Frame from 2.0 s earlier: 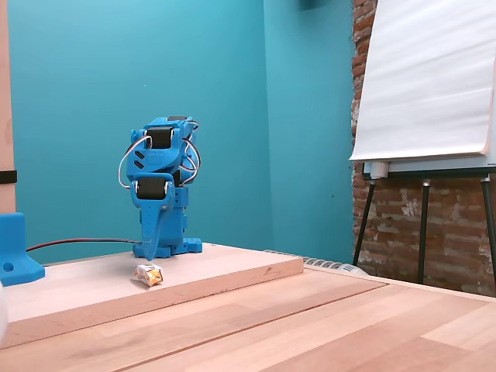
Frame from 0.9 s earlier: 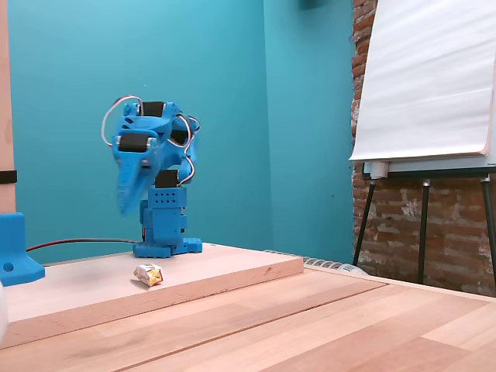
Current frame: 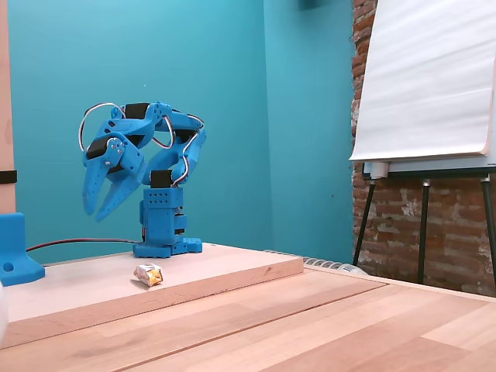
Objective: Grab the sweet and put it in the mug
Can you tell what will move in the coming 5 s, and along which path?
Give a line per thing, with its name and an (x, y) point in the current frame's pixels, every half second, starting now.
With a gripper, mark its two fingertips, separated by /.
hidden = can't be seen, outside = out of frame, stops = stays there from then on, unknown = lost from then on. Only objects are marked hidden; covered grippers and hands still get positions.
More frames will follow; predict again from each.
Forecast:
blue robot gripper: (89, 214)/(98, 220) (101, 211)/(112, 216) (119, 206)/(129, 210) (121, 215)/(131, 216) (131, 230)/(143, 230) (136, 245)/(148, 246) (137, 252)/(152, 252) (118, 256)/(152, 252) (100, 254)/(165, 253) (107, 263)/(173, 260) (107, 281)/(173, 274)

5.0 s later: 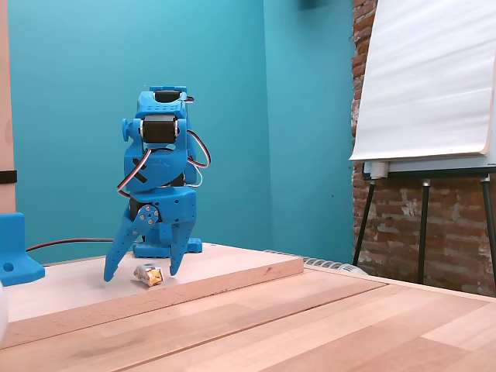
wrapped sweet: (149, 274) (149, 274) (149, 274) (132, 257) (115, 239) (41, 200) hidden hidden hidden hidden hidden
blue robot gripper: (107, 281)/(173, 274) (105, 284)/(172, 278) (120, 287)/(171, 278) (109, 267)/(150, 261) (98, 247)/(130, 245) (24, 192)/(48, 200) (0, 124)/(0, 136) outside outside outside outside

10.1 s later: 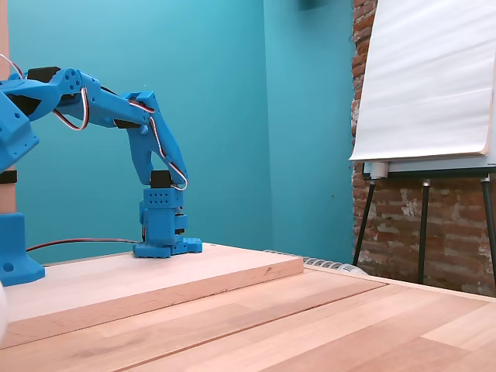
blue robot gripper: outside outside outside outside outside outside outside (33, 222)/(47, 229) (128, 236)/(135, 239) (197, 243)/(196, 243) (227, 230)/(225, 232)

